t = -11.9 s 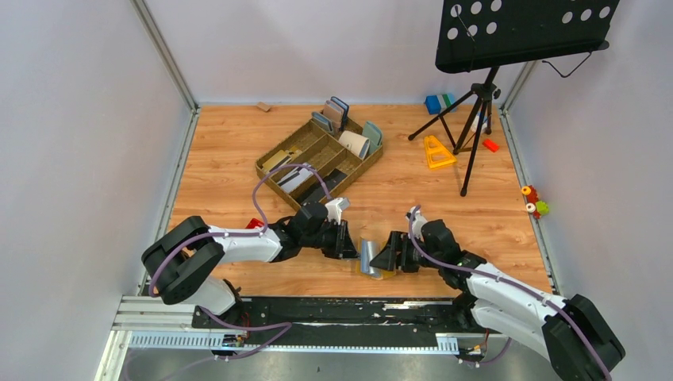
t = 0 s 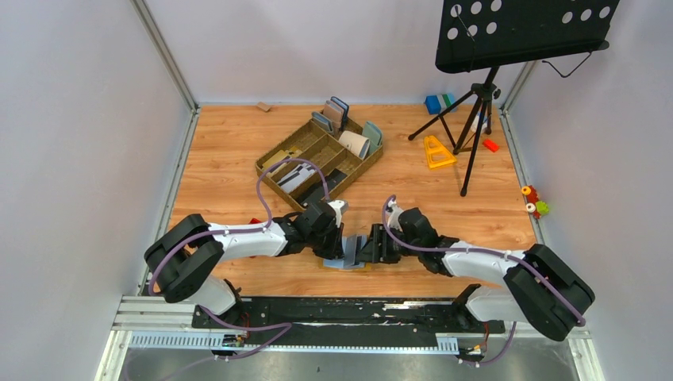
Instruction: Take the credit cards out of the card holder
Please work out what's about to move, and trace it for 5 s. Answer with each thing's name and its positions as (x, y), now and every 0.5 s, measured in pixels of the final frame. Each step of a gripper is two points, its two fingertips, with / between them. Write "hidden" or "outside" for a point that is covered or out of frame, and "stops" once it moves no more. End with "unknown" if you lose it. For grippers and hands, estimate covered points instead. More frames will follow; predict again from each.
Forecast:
orange card holder: (348, 253) (347, 248) (345, 244) (348, 241) (347, 236) (345, 235) (344, 237) (349, 234) (355, 234) stops
dark gray credit card: hidden hidden (336, 246) (340, 243) (335, 236) (332, 235) (331, 236) (336, 233) (342, 234) stops
robot's left gripper: (344, 257)/(344, 257) (345, 256)/(345, 256) (332, 247)/(333, 247) (314, 244)/(333, 248) (320, 243)/(331, 245) (328, 243)/(328, 243) (327, 244)/(327, 244) (335, 241)/(335, 241) (340, 240)/(340, 240) stops
robot's right gripper: (355, 258)/(367, 258) (352, 257)/(358, 257) (354, 248)/(357, 247) (360, 246)/(363, 245) (357, 240)/(359, 240) (357, 241)/(371, 241) (354, 239)/(360, 237) (349, 241)/(354, 242) (346, 238)/(349, 239) (349, 239)/(350, 239) (352, 238)/(352, 237)

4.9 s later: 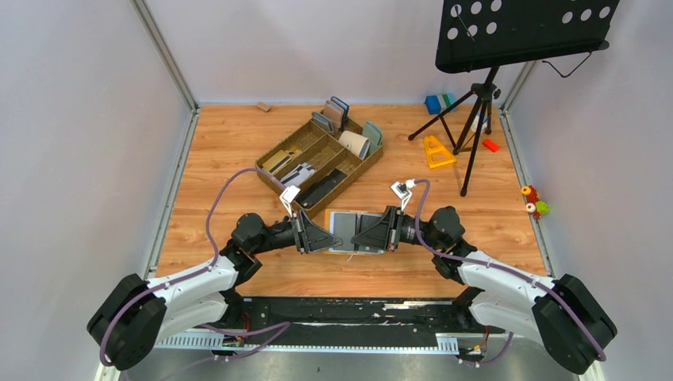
orange card holder: (355, 233) (357, 234) (356, 233) (352, 232) (348, 230) (349, 225) (323, 197) (267, 175) (257, 181) (272, 185) (290, 191)
dark gray credit card: (345, 232) (348, 234) (353, 233) (355, 232) (353, 230) (352, 225) (357, 193) (337, 181) (318, 183) (319, 186) (321, 188)
robot's left gripper: (341, 239)/(342, 240) (342, 241)/(342, 241) (342, 239)/(342, 239) (341, 240)/(341, 240) (341, 238)/(341, 238) (340, 234)/(340, 234) (314, 203)/(314, 203) (262, 185)/(262, 185) (254, 190)/(254, 190) (255, 191)/(255, 191) (286, 203)/(286, 203)
robot's right gripper: (352, 238)/(352, 237) (355, 240)/(355, 240) (360, 239)/(360, 239) (360, 240)/(361, 239) (355, 236)/(356, 236) (357, 231)/(357, 231) (365, 197)/(365, 197) (340, 185)/(341, 185) (321, 186)/(322, 187) (313, 183)/(321, 189) (325, 179)/(348, 182)

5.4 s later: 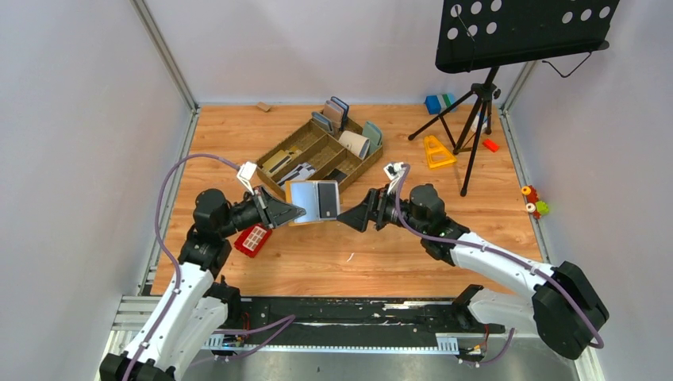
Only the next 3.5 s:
orange card holder: (312, 201) (320, 202) (330, 213) (344, 227) (342, 239) (336, 244) stops
robot's left gripper: (304, 209)/(304, 209) (306, 209)/(306, 209) (313, 218)/(313, 218) (303, 233)/(310, 233) (330, 249)/(333, 249) (334, 243)/(337, 244) (331, 243)/(334, 244) (337, 247)/(339, 247)
robot's right gripper: (338, 216)/(353, 211) (339, 220)/(342, 215) (339, 214)/(339, 214) (355, 234)/(357, 234) (350, 242)/(352, 242) (342, 248)/(343, 248) stops

